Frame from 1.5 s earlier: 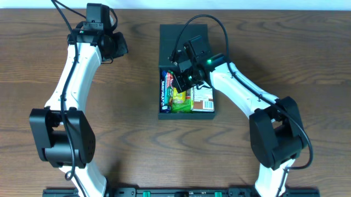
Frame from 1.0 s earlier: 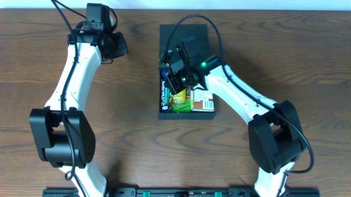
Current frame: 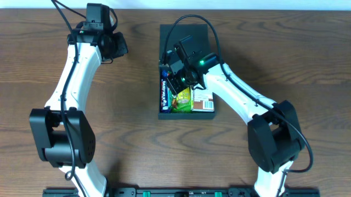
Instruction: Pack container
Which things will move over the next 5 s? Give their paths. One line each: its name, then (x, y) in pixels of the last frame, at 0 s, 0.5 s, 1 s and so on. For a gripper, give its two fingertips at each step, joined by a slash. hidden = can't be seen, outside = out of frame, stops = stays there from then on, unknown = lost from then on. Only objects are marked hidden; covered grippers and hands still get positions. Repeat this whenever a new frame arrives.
dark green box with hinged lid: (186, 72) (186, 72) (186, 72) (186, 72) (186, 72) (186, 73) (186, 72) (186, 72) (187, 69) (188, 60) (189, 61)
robot's left gripper: (118, 50)/(120, 49) (118, 50)/(120, 49) (119, 48)/(119, 48) (143, 46)/(143, 46) (159, 50)/(159, 50) (152, 52)/(153, 52) (152, 52)/(152, 51) (157, 54)/(158, 54) (164, 37)/(164, 37) (174, 32)/(174, 32) (175, 19)/(176, 19)
robot's right gripper: (168, 86)/(168, 86) (170, 82)/(170, 82) (172, 71)/(172, 71) (227, 42)/(227, 42) (218, 59)/(218, 59) (207, 60)/(207, 60) (207, 61)/(207, 61) (207, 60)/(207, 60) (212, 49)/(212, 49) (213, 44)/(213, 44) (217, 33)/(217, 33)

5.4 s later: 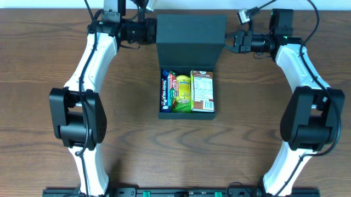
dark green box with hinged lid: (189, 65) (189, 75) (188, 94) (188, 95) (187, 96) (187, 96) (187, 95) (188, 92) stops
robot's left gripper: (173, 33)/(173, 33) (169, 47)/(169, 47) (156, 58)/(156, 58) (176, 76)/(176, 77) (193, 100)/(193, 100) (192, 105)/(192, 105) (192, 105)/(192, 105) (189, 107)/(189, 108) (162, 102)/(163, 102) (145, 95)/(169, 117) (142, 97)/(166, 118)
robot's right gripper: (216, 41)/(216, 41) (216, 46)/(216, 46) (222, 67)/(222, 67) (237, 77)/(237, 77) (239, 128)/(239, 128) (223, 131)/(223, 131) (207, 123)/(207, 123) (205, 121)/(205, 121) (220, 121)/(220, 121) (213, 129)/(238, 117) (213, 130)/(238, 117)

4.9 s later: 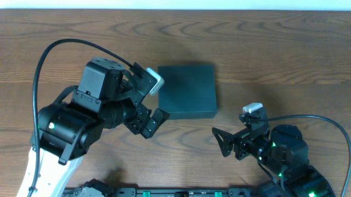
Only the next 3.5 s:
robot's left gripper: (145, 95)/(169, 117) (60, 114)/(102, 124) (77, 124)/(107, 120) (92, 124)/(117, 121) stops
robot's right gripper: (213, 130)/(238, 117) (213, 130)/(238, 117) (213, 129)/(238, 117) (213, 129)/(238, 117) (213, 129)/(238, 117) (221, 133)/(247, 121) (224, 140)/(250, 131) (224, 141)/(249, 132)

